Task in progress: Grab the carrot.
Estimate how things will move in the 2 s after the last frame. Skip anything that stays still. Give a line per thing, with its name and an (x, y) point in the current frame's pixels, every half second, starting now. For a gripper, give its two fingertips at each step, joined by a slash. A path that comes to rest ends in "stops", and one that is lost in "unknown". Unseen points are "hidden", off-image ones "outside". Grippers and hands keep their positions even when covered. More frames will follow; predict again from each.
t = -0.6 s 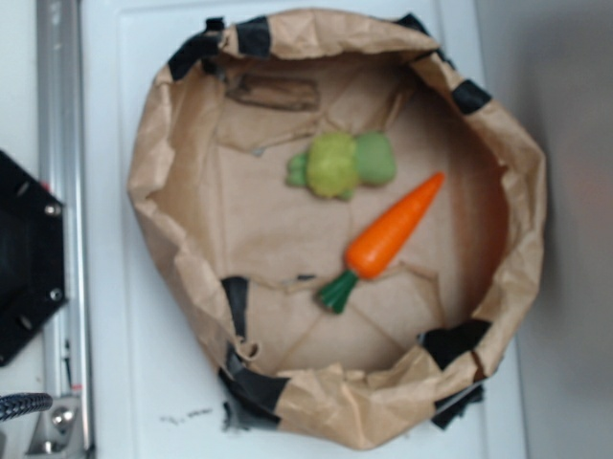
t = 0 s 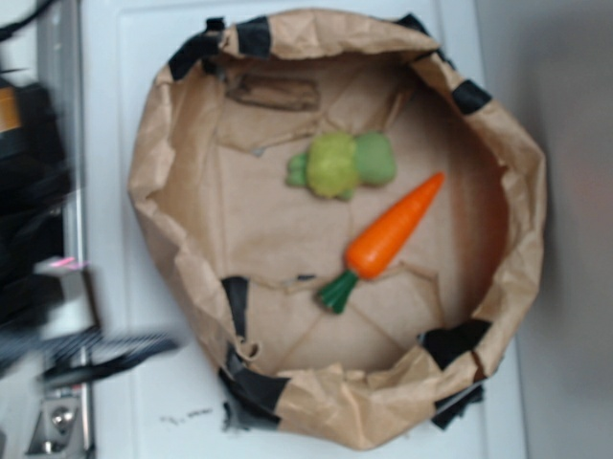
orange toy carrot: (382, 241) (382, 241) (382, 241) (378, 203) (373, 164)
black robot gripper: outside (224, 226)/(262, 272) (359, 220)/(404, 263) (359, 177)/(403, 223) (359, 134)/(403, 183)

